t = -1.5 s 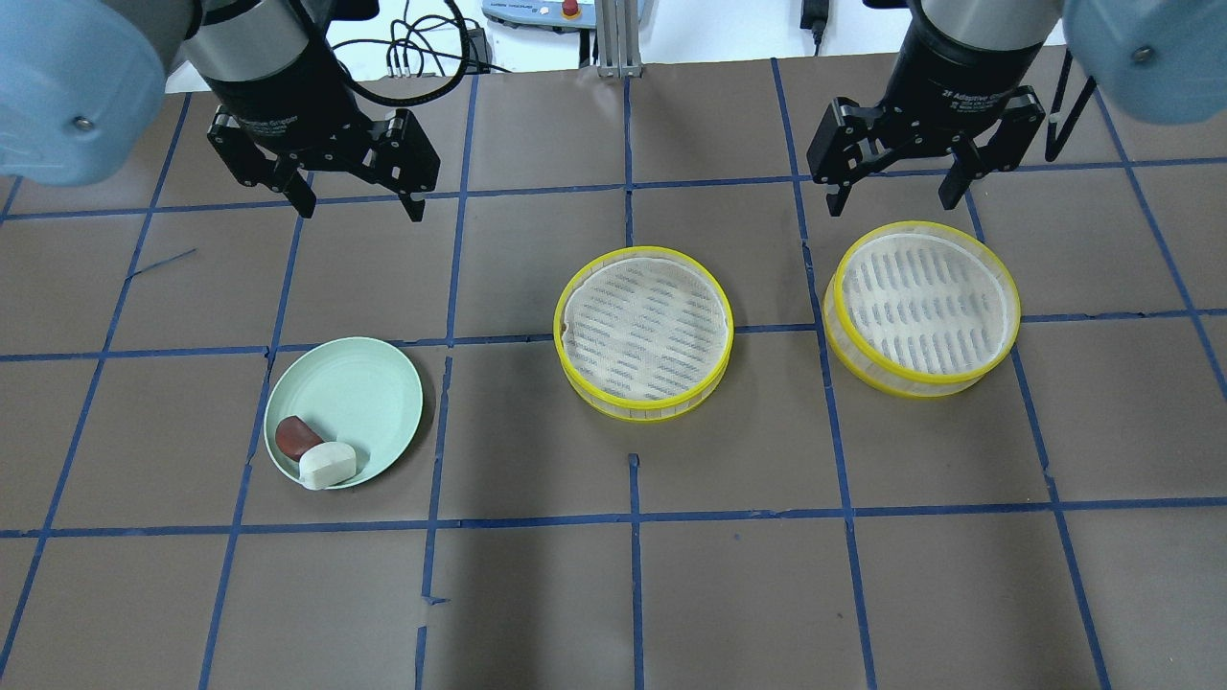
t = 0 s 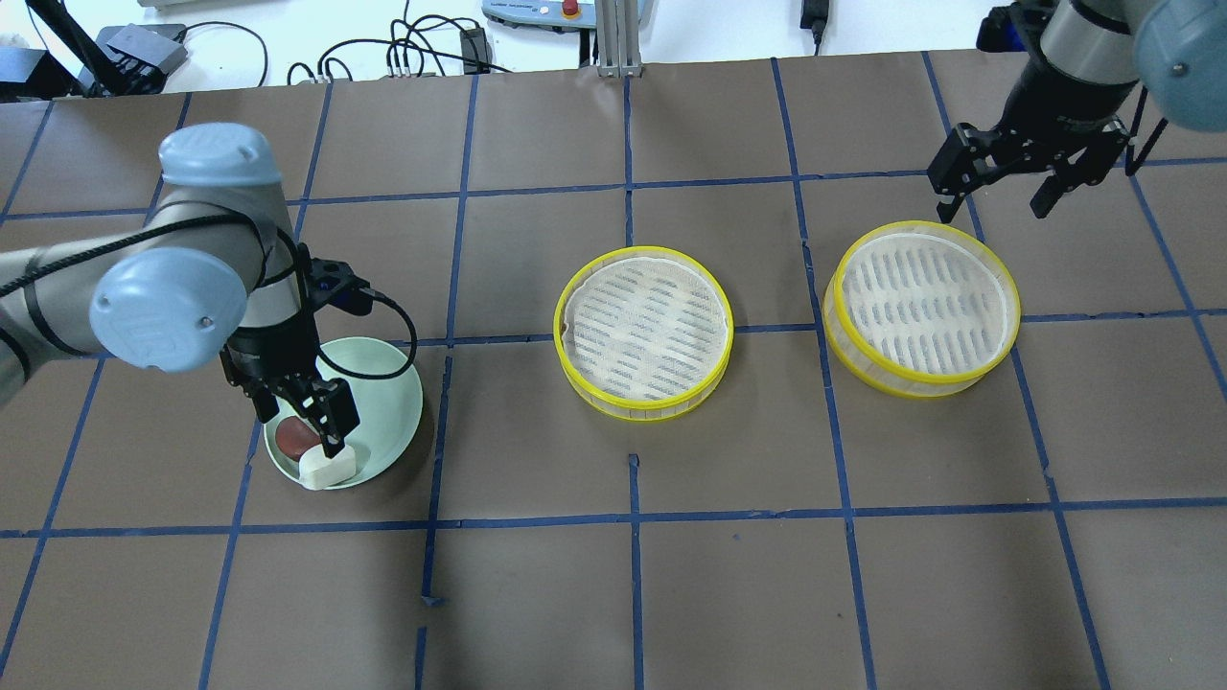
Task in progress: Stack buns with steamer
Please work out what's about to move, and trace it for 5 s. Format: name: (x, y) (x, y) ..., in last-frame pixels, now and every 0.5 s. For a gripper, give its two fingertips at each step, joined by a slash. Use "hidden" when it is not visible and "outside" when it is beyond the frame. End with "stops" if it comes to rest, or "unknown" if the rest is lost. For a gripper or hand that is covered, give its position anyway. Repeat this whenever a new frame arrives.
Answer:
white bun: (328, 464) (330, 465) (333, 465) (352, 444) (425, 383) (569, 312) (613, 331) (620, 351) (619, 351) hidden hidden
yellow-rimmed steamer basket: (922, 309) (922, 309) (922, 309) (922, 309) (919, 309) (926, 291) (899, 260) (811, 238) (690, 256) (648, 280) (642, 290)
robot's left gripper: (275, 421)/(336, 451) (288, 457)/(334, 486) (301, 467)/(334, 488) (321, 464)/(326, 467) (401, 401)/(405, 401) (566, 323)/(569, 320) (587, 324)/(608, 302) (478, 366)/(540, 340) (313, 390)/(384, 406) (269, 418)/(338, 441) (289, 438)/(350, 460)
robot's right gripper: (944, 217)/(1031, 213) (972, 255)/(1047, 248) (975, 278)/(1047, 271) (976, 292)/(1033, 287) (991, 294)/(1015, 291) (1011, 275)/(1016, 274) (1007, 244)/(1014, 243) (907, 234)/(914, 234) (781, 264)/(787, 265) (740, 288)/(746, 289) (737, 297)/(743, 298)

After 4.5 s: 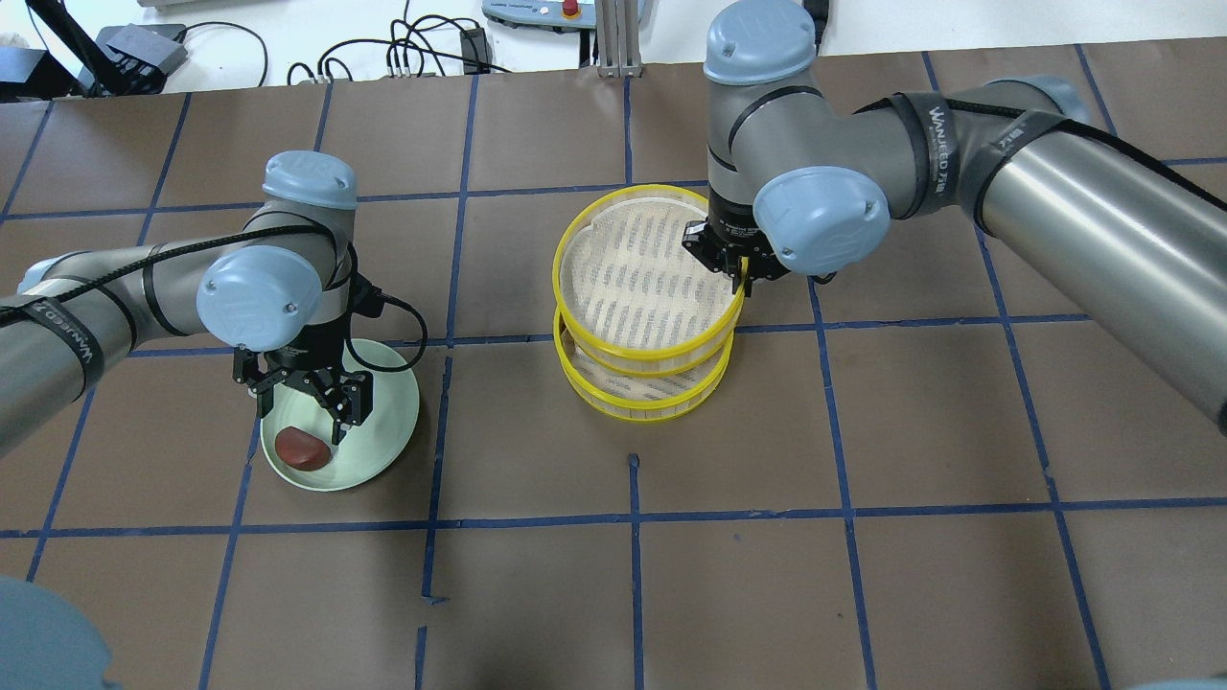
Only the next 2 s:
reddish-brown bun: (301, 448) (301, 448) (304, 448) (322, 432) (357, 406)
yellow-rimmed steamer basket: (648, 280) (642, 290) (640, 299) stops
robot's left gripper: (268, 417)/(338, 441) (289, 438)/(350, 460) (299, 442)/(326, 456) (321, 427)/(327, 430) (417, 379)/(422, 379)
robot's right gripper: (740, 288)/(746, 289) (738, 297)/(744, 297) (730, 306)/(736, 307) (732, 312)/(738, 313) (715, 313)/(758, 320)

